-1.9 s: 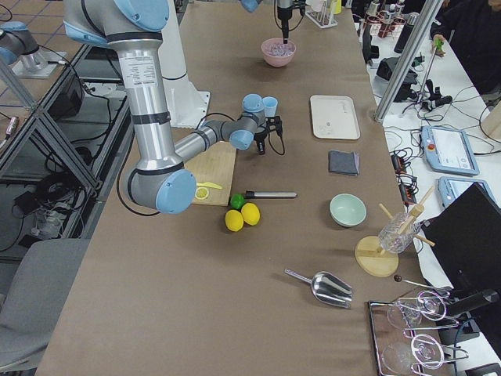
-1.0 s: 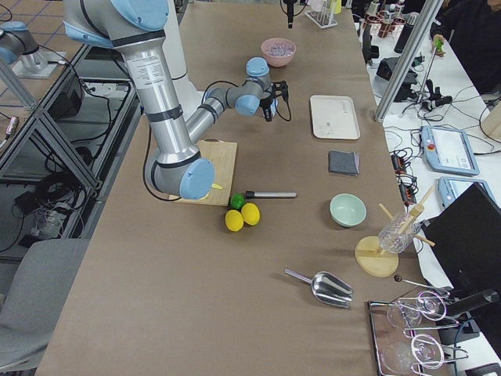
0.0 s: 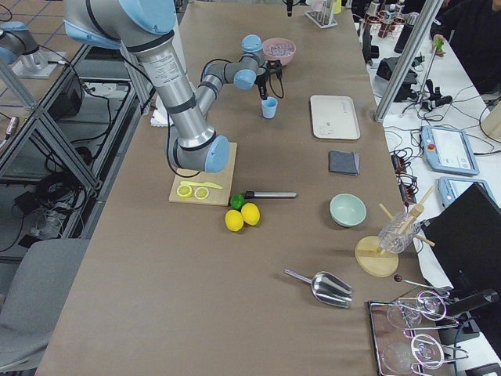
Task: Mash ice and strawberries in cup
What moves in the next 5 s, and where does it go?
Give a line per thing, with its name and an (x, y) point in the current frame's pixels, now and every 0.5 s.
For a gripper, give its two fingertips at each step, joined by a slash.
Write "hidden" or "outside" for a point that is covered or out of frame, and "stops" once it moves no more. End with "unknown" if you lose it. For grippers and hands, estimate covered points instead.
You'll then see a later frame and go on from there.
steel muddler with black tip: (271, 194) (271, 194) (271, 194) (271, 194) (271, 194) (271, 194) (271, 194) (272, 189) (276, 178) (279, 167) (277, 124)
robot's left gripper: (289, 9)/(288, 19) (288, 9)/(287, 19) (288, 9)/(287, 19) (286, 7)/(286, 15) outside/(287, 4) outside stops
robot's right gripper: (265, 94)/(265, 100) (267, 95)/(268, 101) (268, 93)/(270, 104) (276, 100)/(277, 115) (281, 134)/(284, 150) (280, 160)/(283, 177) (281, 182)/(285, 199) (287, 188)/(290, 200) (285, 193)/(286, 199) (293, 173)/(294, 179) (293, 116)/(295, 121)

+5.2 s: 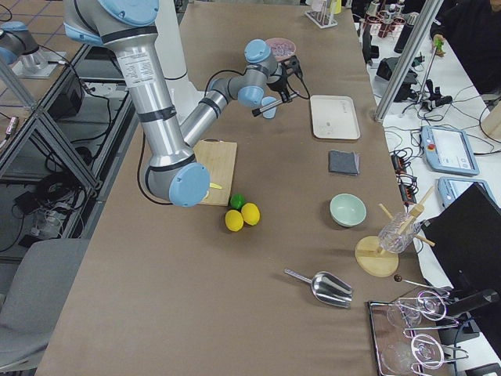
steel muddler with black tip: (276, 103) (273, 90) (271, 78) (273, 79) (276, 84) (279, 88) (281, 84) (283, 80) (282, 84) stops
robot's right gripper: (288, 98)/(290, 103) (276, 68)/(278, 73) (277, 64)/(280, 69) (286, 65)/(288, 70) (291, 72)/(293, 76) (288, 79)/(290, 83) (287, 79)/(289, 84) (292, 67)/(295, 72) (290, 74)/(293, 79) stops

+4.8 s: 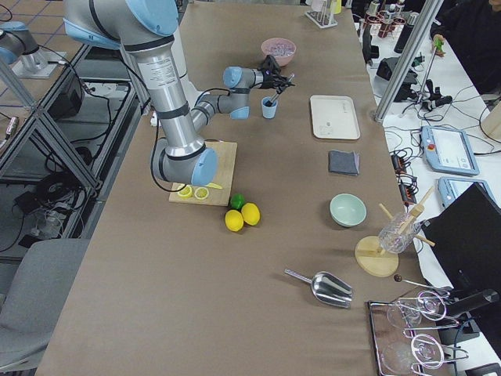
steel muddler with black tip: (280, 91) (287, 82) (287, 110) (286, 141) (285, 168) (282, 180) (279, 192) (279, 196) (279, 192) stops
robot's right gripper: (288, 80)/(290, 85) (294, 72)/(297, 77) (306, 82)/(309, 86) (307, 132)/(309, 137) (301, 170)/(302, 176) (298, 194)/(299, 199) (293, 201)/(293, 206) (295, 192)/(296, 208) (310, 175)/(310, 195) (314, 167)/(316, 190) (296, 203)/(302, 229)

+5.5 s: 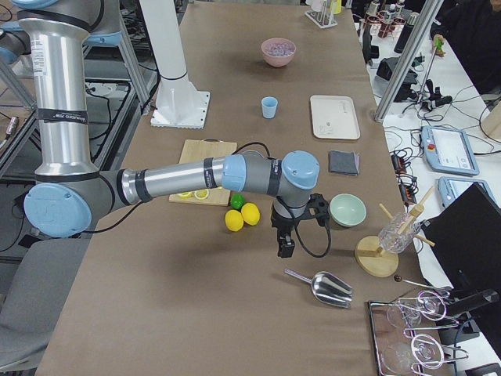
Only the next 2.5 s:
robot's right gripper: (274, 228)/(280, 255) (267, 235)/(271, 262) (265, 236)/(270, 264) (266, 233)/(270, 261) stops

